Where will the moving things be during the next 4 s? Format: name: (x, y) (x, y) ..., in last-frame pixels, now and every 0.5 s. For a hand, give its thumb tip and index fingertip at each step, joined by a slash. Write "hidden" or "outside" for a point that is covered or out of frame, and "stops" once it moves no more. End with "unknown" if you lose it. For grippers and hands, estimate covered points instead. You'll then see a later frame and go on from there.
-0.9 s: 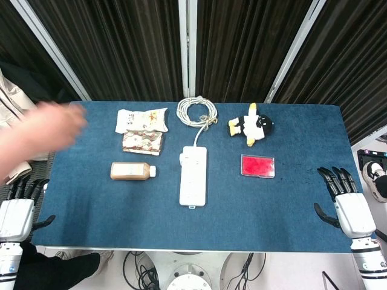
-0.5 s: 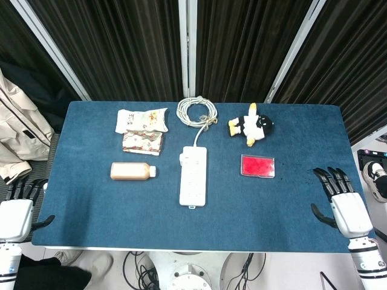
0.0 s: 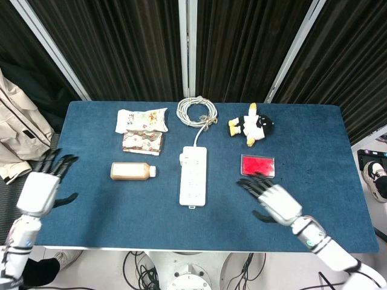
white charger plug: (184, 159) (184, 159) (184, 159) (185, 160) hidden hidden hidden hidden (162, 153)
left robot hand: (77, 194)/(78, 157) (127, 176)/(140, 143) (158, 168)/(174, 142) (175, 168)/(191, 149) (184, 167)/(199, 153) (186, 166)/(197, 157) (185, 164)/(193, 156) (184, 159)/(192, 151) (160, 159)/(167, 149)
right robot hand: (253, 211)/(237, 182) (207, 211)/(186, 190) (205, 211)/(186, 192) (204, 211)/(186, 192) (204, 211)/(186, 192) (203, 211)/(185, 192) (203, 211)/(185, 191) (203, 211)/(186, 192) (208, 209)/(190, 188)

